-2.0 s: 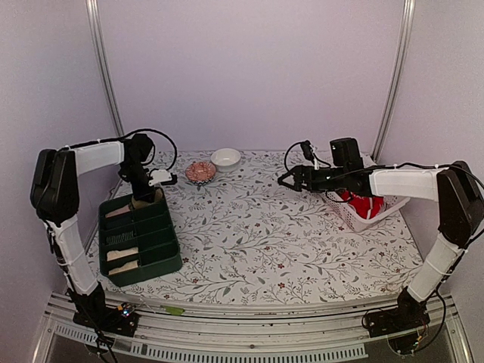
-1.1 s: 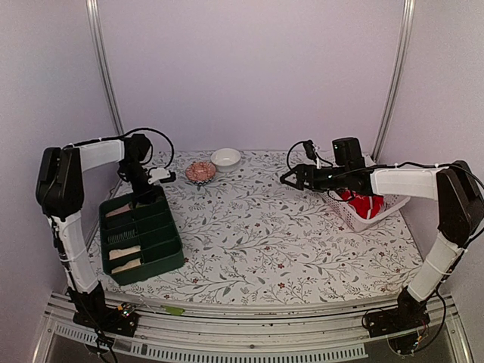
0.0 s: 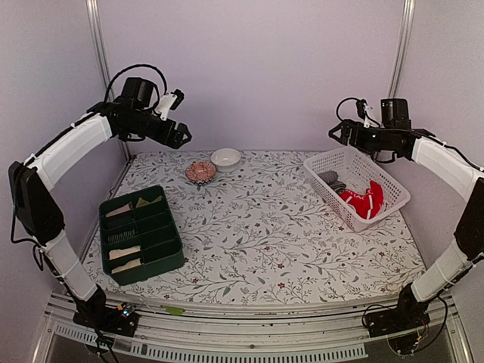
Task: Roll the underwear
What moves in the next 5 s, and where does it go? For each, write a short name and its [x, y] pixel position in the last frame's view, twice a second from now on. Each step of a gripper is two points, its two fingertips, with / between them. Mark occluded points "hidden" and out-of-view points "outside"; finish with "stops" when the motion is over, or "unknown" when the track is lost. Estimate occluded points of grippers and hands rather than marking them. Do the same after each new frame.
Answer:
red underwear with white trim: [363, 202] [363, 202] [364, 197] [366, 188] [332, 148] [303, 231] [299, 240] [291, 240] [273, 241] [273, 241] [265, 244]
robot's left gripper: [168, 129]/[191, 138] [172, 137]/[194, 144] [173, 143]/[195, 150] [165, 144]/[186, 149] [171, 146]/[190, 150] [180, 151]/[198, 158] [213, 188]/[226, 194] [212, 189]/[223, 193] [226, 209]/[235, 213] [247, 236]/[252, 240] [233, 234]/[234, 235]
robot's right gripper: [329, 133]/[349, 142] [356, 182]/[376, 191] [363, 198]/[372, 200] [371, 160]/[372, 161] [347, 116]/[348, 116] [345, 155]/[359, 171] [290, 214]/[301, 217] [260, 239]/[269, 240] [263, 192]/[272, 194] [286, 200]/[294, 200] [307, 227]/[312, 227]

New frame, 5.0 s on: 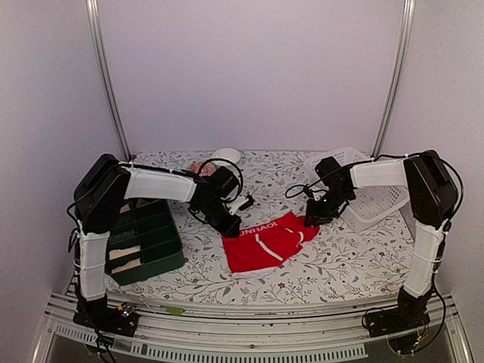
red underwear with white trim: [265, 244] [263, 247] [263, 247] [263, 247] [264, 245] [265, 244] [265, 217] [265, 189] [262, 191] [256, 217] [253, 228]
robot's left gripper: [234, 234]/[236, 236] [226, 231]/[227, 232] [225, 231]/[227, 232] [225, 231]/[227, 232] [220, 230]/[223, 232] [214, 227]/[222, 230] [223, 230]/[224, 231] [220, 181]/[220, 181] [205, 172]/[205, 172] [204, 168]/[215, 172] [204, 182]/[222, 189]
robot's right gripper: [305, 225]/[310, 225] [304, 229]/[313, 229] [267, 222]/[277, 218] [273, 229]/[279, 226] [291, 204]/[291, 204] [302, 203]/[302, 203] [303, 202]/[303, 202] [306, 172]/[306, 172] [320, 168]/[320, 168] [307, 182]/[322, 181] [287, 198]/[295, 197]

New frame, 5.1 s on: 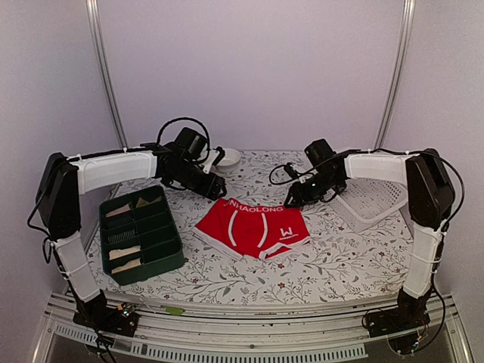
red underwear with white trim: [253, 228] [253, 228] [256, 243] [256, 244] [256, 244] [257, 241] [261, 237] [262, 236] [261, 237] [254, 243] [250, 246]
robot's left gripper: [207, 186]/[224, 193] [208, 195]/[225, 202] [208, 211]/[222, 217] [214, 226]/[221, 230] [222, 210]/[231, 216] [221, 213]/[229, 218] [251, 194]/[259, 200] [266, 217]/[273, 226] [275, 264]/[278, 272] [242, 282]/[243, 290] [240, 193]/[246, 200]
robot's right gripper: [285, 206]/[292, 205] [287, 229]/[290, 229] [278, 249]/[285, 248] [262, 140]/[280, 151] [296, 77]/[298, 104] [300, 62]/[297, 91] [302, 65]/[299, 93] [301, 98]/[309, 121] [302, 119]/[312, 141] [301, 130]/[313, 149] [276, 161]/[285, 164]

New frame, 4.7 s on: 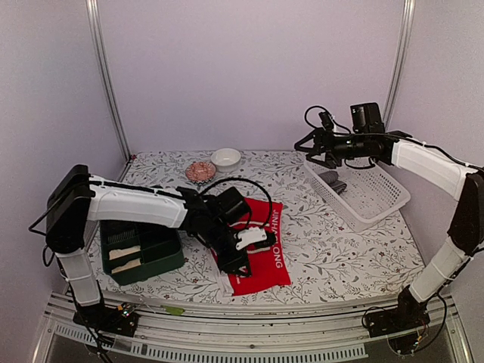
red underwear with white trim: [250, 246] [250, 246] [250, 246] [250, 246] [250, 245] [250, 242] [248, 237] [245, 234] [245, 243] [244, 232] [245, 231]
robot's left gripper: [247, 263]/[249, 273] [236, 186]/[243, 191] [234, 188]/[242, 193] [231, 188]/[239, 192] [228, 189]/[235, 193] [234, 195]/[238, 197] [232, 185]/[232, 185] [228, 181]/[228, 181] [223, 232]/[224, 232] [227, 212]/[227, 212] [222, 212]/[222, 213]
robot's right gripper: [295, 147]/[306, 158] [275, 176]/[282, 177] [280, 203]/[286, 202] [278, 204]/[284, 202] [276, 204]/[277, 204] [277, 204]/[277, 204] [280, 199]/[280, 199] [281, 187]/[281, 187] [276, 230]/[276, 230] [274, 214]/[274, 214] [273, 218]/[274, 218]

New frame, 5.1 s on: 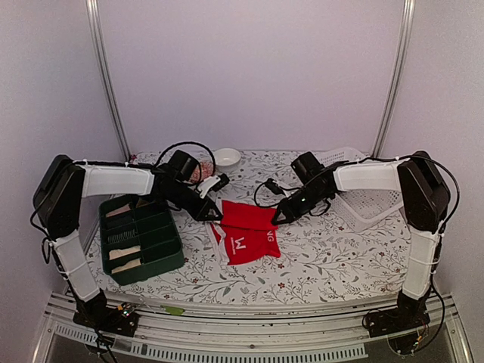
red underwear with white trim: [245, 231] [247, 237] [248, 243] [248, 244] [248, 244] [247, 245] [246, 247] [244, 247] [241, 246] [238, 246] [252, 253]
robot's left gripper: [221, 218]/[221, 218] [221, 245]/[221, 245] [221, 249]/[221, 250] [216, 261]/[219, 265] [216, 250]/[222, 261] [218, 252]/[225, 266] [210, 255]/[217, 268] [207, 255]/[213, 267] [200, 237]/[208, 250] [195, 229]/[203, 240] [206, 228]/[214, 238]
robot's right gripper: [274, 222]/[274, 222] [277, 239]/[277, 239] [280, 247]/[280, 247] [274, 261]/[277, 259] [277, 256]/[285, 248] [271, 272]/[280, 263] [271, 272]/[283, 260] [270, 267]/[280, 255] [251, 278]/[258, 266] [250, 273]/[250, 272] [273, 285]/[275, 274]

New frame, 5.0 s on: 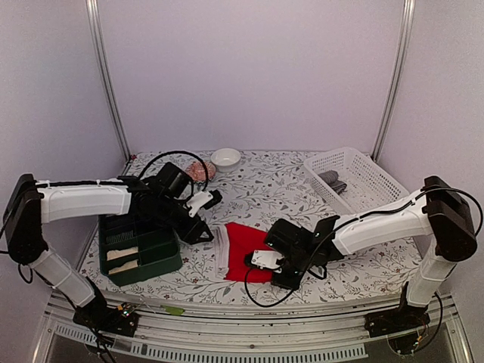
red underwear with white trim: [252, 253] [252, 254] [253, 254] [253, 254] [253, 254] [253, 254] [249, 249] [252, 241] stops
robot's left gripper: [204, 229]/[212, 239] [227, 215]/[235, 221] [210, 233]/[213, 235] [206, 203]/[222, 215] [226, 170]/[241, 177] [239, 227]/[248, 228] [227, 232]/[239, 230] [221, 215]/[235, 216] [237, 217]/[241, 221] [234, 257]/[235, 258] [227, 255]/[229, 257]
robot's right gripper: [273, 283]/[275, 275] [257, 260]/[264, 247] [261, 254]/[267, 251] [255, 252]/[267, 248] [271, 190]/[290, 194] [267, 223]/[284, 234] [259, 229]/[275, 241] [259, 215]/[277, 223] [264, 199]/[275, 205] [272, 225]/[276, 227] [270, 257]/[273, 258]

